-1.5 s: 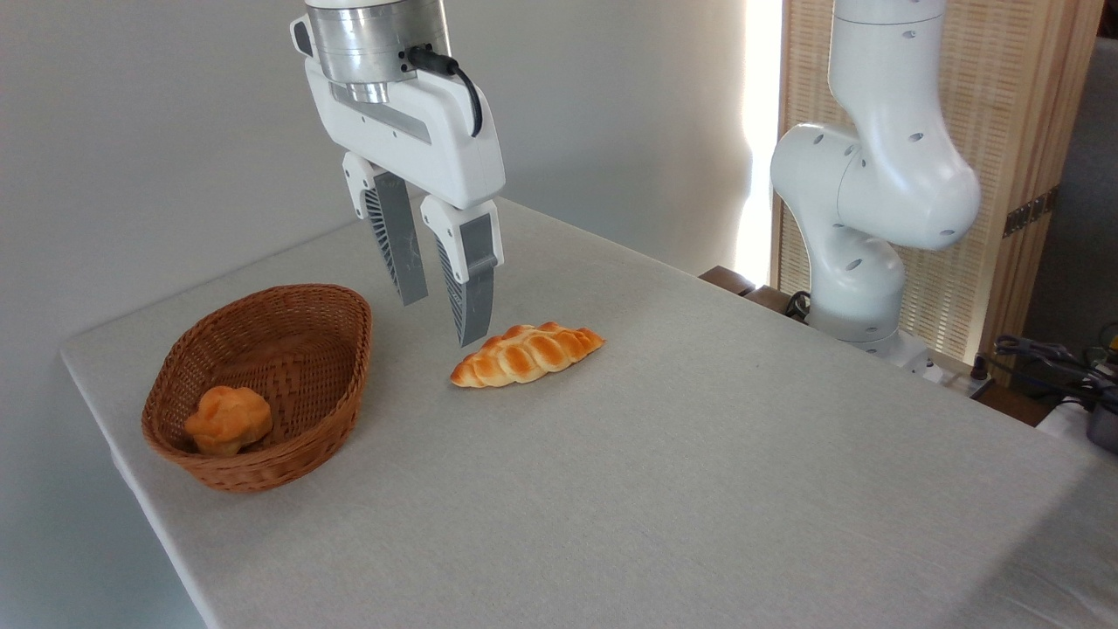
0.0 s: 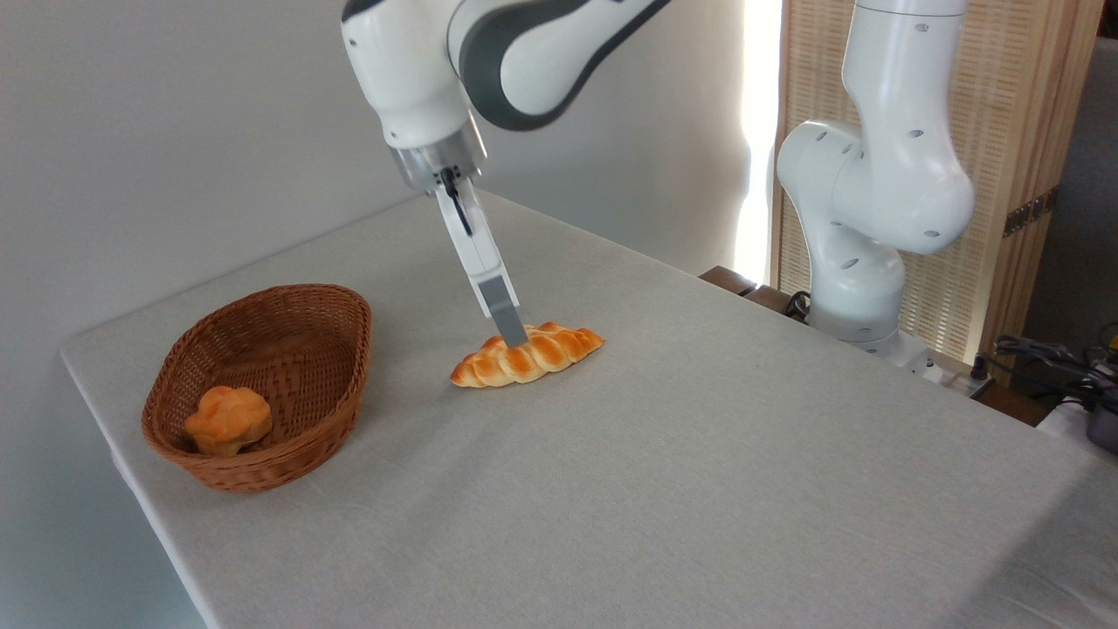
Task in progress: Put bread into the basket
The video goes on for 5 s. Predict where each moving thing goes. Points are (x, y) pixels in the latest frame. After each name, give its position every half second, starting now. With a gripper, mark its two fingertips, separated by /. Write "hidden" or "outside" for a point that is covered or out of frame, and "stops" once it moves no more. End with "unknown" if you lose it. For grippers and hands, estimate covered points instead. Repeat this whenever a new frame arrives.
long braided bread: (528, 355) (528, 355) (527, 354) (525, 353) (488, 321) (358, 305) (281, 322) (283, 342) (292, 353) stops
robot gripper: (500, 316)/(517, 346) (503, 331)/(522, 363) (507, 343)/(525, 376) (507, 345)/(521, 368) (470, 315)/(481, 333) (348, 298)/(354, 315) (277, 311)/(281, 331) (273, 308)/(282, 340) (286, 301)/(316, 337) (364, 295)/(418, 336) (405, 296)/(463, 340)

